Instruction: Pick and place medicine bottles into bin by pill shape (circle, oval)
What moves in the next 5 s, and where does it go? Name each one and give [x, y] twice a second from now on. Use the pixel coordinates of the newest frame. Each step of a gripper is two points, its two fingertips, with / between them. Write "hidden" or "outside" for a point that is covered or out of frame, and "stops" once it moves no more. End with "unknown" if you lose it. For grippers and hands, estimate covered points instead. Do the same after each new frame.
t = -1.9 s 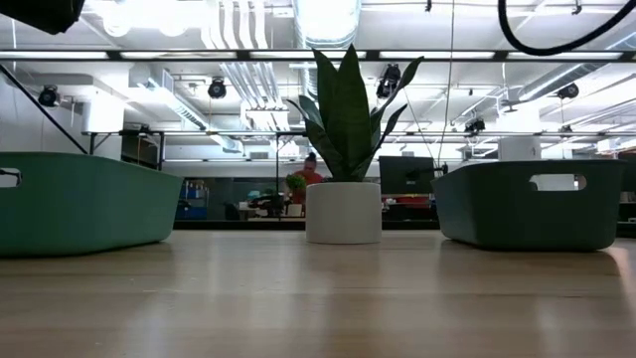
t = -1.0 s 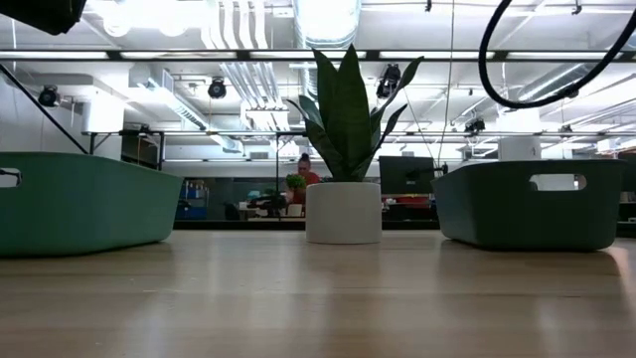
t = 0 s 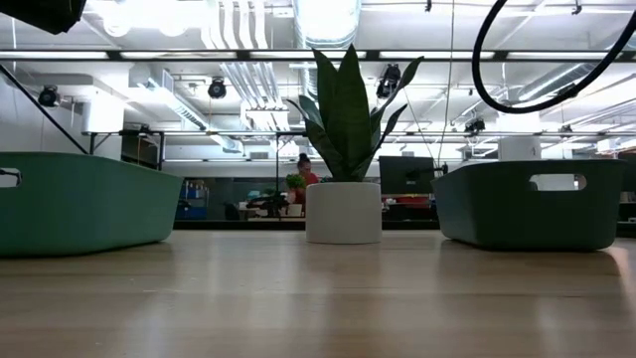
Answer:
clear medicine bottle with pills: hidden hidden [493, 61] [378, 25] [339, 17] [334, 13] [333, 10] [333, 9] hidden hidden hidden
robot's left gripper: outside outside outside [293, 34]/outside [294, 30]/outside [332, 40]/outside [338, 40]/[336, 14] [340, 26]/[339, 11] outside outside outside
robot's right gripper: outside outside [478, 73]/[480, 88] [378, 25]/[379, 45] [344, 12]/[346, 32] [342, 8]/[344, 28] [340, 5]/[342, 25] outside/[345, 22] outside outside outside

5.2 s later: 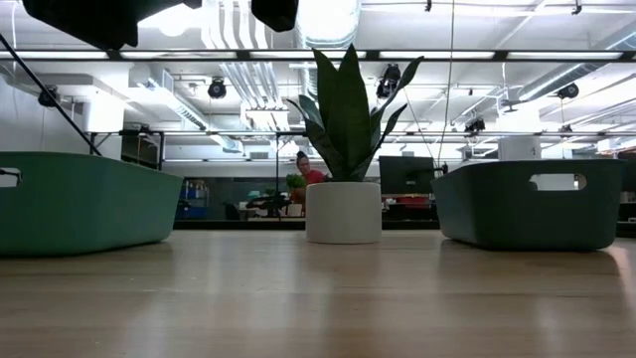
clear medicine bottle with pills: hidden hidden hidden [392, 3] [402, 17] [402, 22] [400, 23] [377, 31] [252, 52] [159, 106] hidden
robot's left gripper: outside outside outside outside outside outside outside [386, 5]/outside [263, 32]/[265, 22] [163, 83]/[162, 77] [132, 148]/[129, 144]
robot's right gripper: outside outside outside outside [387, 46]/[386, 56] [387, 46]/[385, 56] [385, 47]/[384, 57] [388, 20]/[385, 48] outside/[394, 28] [380, 19]/[383, 45] [378, 20]/[382, 46]

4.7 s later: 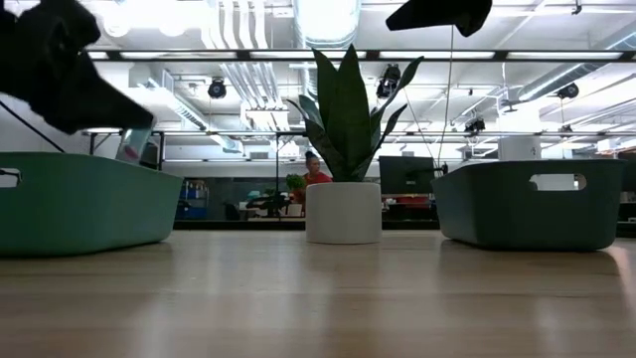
robot's left gripper: [149, 117]/[148, 113] [130, 159]/[126, 156] [131, 175]/[128, 173] [133, 170]/[128, 167] [148, 112]/[142, 103] outside [249, 29]/[243, 23] [195, 32]/[194, 31] [159, 42]/[159, 42] [156, 63]/[156, 63] [160, 91]/[160, 91]
robot's right gripper: [379, 19]/[382, 45] [378, 20]/[382, 46] [378, 20]/[382, 46] [378, 19]/[382, 46] [383, 16]/[383, 39] [382, 8]/[371, 27] [379, 42]/[370, 52] [448, 51]/[440, 60] [490, 61]/[481, 70] [497, 72]/[487, 79] [491, 110]/[482, 113]

